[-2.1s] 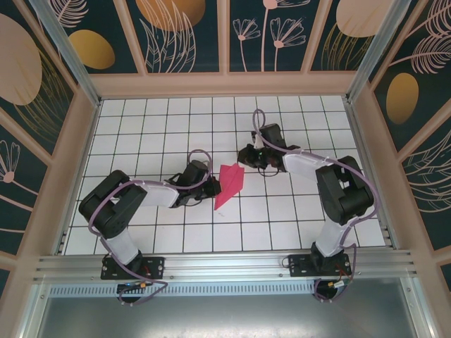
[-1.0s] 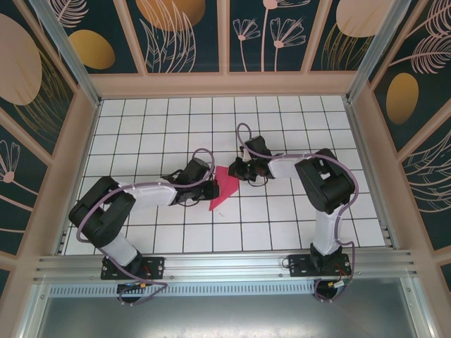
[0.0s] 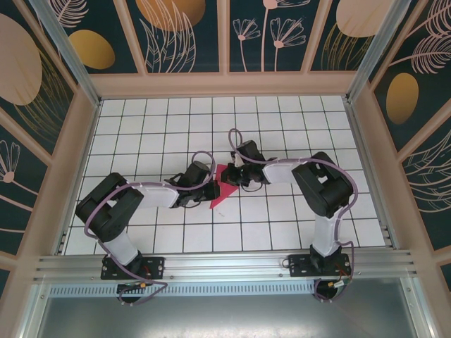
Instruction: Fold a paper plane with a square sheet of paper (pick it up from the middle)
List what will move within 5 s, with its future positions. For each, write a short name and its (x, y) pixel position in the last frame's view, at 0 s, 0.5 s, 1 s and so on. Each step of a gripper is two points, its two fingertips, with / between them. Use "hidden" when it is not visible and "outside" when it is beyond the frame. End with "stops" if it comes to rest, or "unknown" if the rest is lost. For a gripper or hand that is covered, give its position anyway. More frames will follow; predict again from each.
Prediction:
robot's left gripper: (218, 192)/(219, 192) (216, 198)/(216, 198) (214, 200)/(215, 200) (209, 203)/(210, 203) (208, 200)/(209, 200) (214, 202)/(214, 202) (211, 204)/(212, 204) (206, 210)/(207, 210) (216, 197)/(217, 196) (215, 201)/(215, 201) (215, 201)/(215, 201)

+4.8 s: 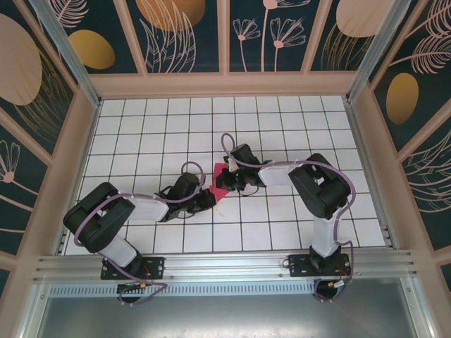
robot's left gripper: (215, 201)/(216, 201) (216, 201)/(216, 201) (216, 201)/(216, 200) (212, 196)/(217, 195) (206, 187)/(215, 186) (207, 189)/(213, 189) (209, 190)/(212, 189) (210, 190)/(213, 189) (217, 195)/(219, 194) stops
robot's right gripper: (216, 186)/(217, 186) (226, 175)/(227, 175) (233, 160)/(234, 160) (242, 158)/(248, 161) (233, 171)/(241, 174) (231, 174)/(239, 178) (227, 174)/(234, 178) (234, 175)/(241, 178) (231, 174)/(238, 177) (234, 177)/(241, 180) (239, 180)/(245, 182)

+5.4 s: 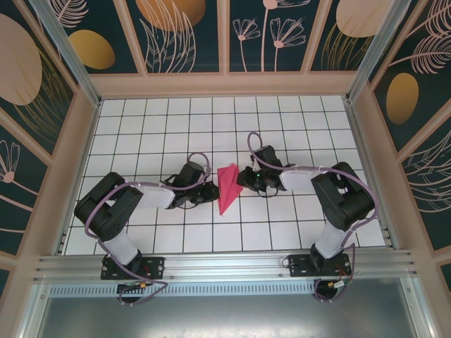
red folded paper: (229, 185) (230, 186) (230, 186) (231, 186) (233, 186) (233, 186) (233, 186) (232, 185) (232, 184) (233, 183) (251, 177)
robot's left gripper: (218, 195)/(220, 195) (219, 195)/(219, 195) (219, 195)/(219, 195) (219, 195)/(220, 195) (219, 195)/(220, 195) (219, 195)/(220, 195) (220, 195)/(220, 195) (220, 195)/(220, 195) (220, 195)/(222, 194) (219, 195)/(222, 194) (200, 183)/(208, 180)
robot's right gripper: (238, 182)/(242, 184) (243, 173)/(249, 175) (239, 167)/(245, 169) (236, 171)/(241, 173) (239, 164)/(246, 165) (239, 167)/(246, 168) (237, 174)/(243, 177) (233, 174)/(238, 177) (232, 176)/(235, 178) (234, 176)/(235, 176) (249, 153)/(249, 153)

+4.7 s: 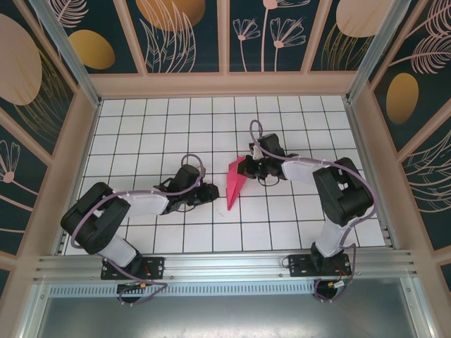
red folded paper: (236, 180) (261, 176) (239, 193) (232, 193) (230, 193) (231, 193) (235, 194) (235, 193) (235, 192) (232, 185) (231, 185)
robot's left gripper: (212, 195)/(218, 193) (190, 180)/(199, 176) (164, 178)/(173, 173) (166, 183)/(175, 177) (182, 189)/(192, 184) (204, 197)/(212, 193) (211, 201)/(222, 197) (219, 200)/(228, 195) (227, 193)/(227, 193) (222, 190)/(222, 190) (218, 190)/(219, 190)
robot's right gripper: (237, 171)/(238, 172) (260, 157)/(261, 157) (232, 181)/(233, 181) (220, 188)/(229, 185) (225, 190)/(232, 188) (240, 195)/(242, 195) (247, 196)/(249, 196) (246, 195)/(247, 195) (245, 194)/(248, 195) (237, 191)/(245, 189) (232, 204)/(240, 195)

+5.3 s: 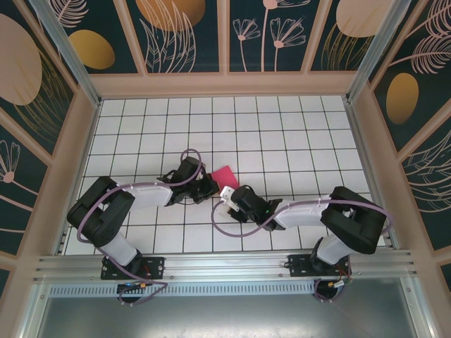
robot's left gripper: (218, 190)/(219, 190) (219, 190)/(219, 190) (209, 186)/(218, 180) (200, 180)/(210, 173) (208, 182)/(215, 177) (216, 182)/(222, 178) (220, 179)/(226, 176) (221, 179)/(227, 175) (222, 179)/(227, 175) (223, 179)/(230, 175) (224, 178)/(231, 175)
robot's right gripper: (232, 206)/(237, 197) (234, 199)/(235, 196) (228, 195)/(228, 194) (223, 196)/(224, 195) (225, 192)/(226, 192) (224, 192)/(225, 192) (225, 191)/(225, 192) (229, 191)/(232, 192) stops

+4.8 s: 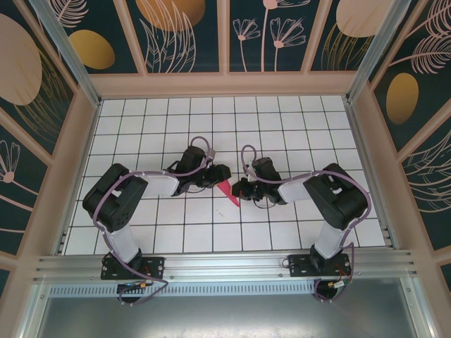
robot's right gripper: (231, 192)/(232, 192) (231, 192)/(231, 192) (230, 191)/(231, 191) (231, 185)/(233, 186) (234, 188)/(237, 189) (231, 190)/(232, 190) (233, 195)/(233, 195) (233, 192)/(233, 192) (233, 199)/(234, 199) (234, 200)/(235, 200) (237, 204)/(237, 204)

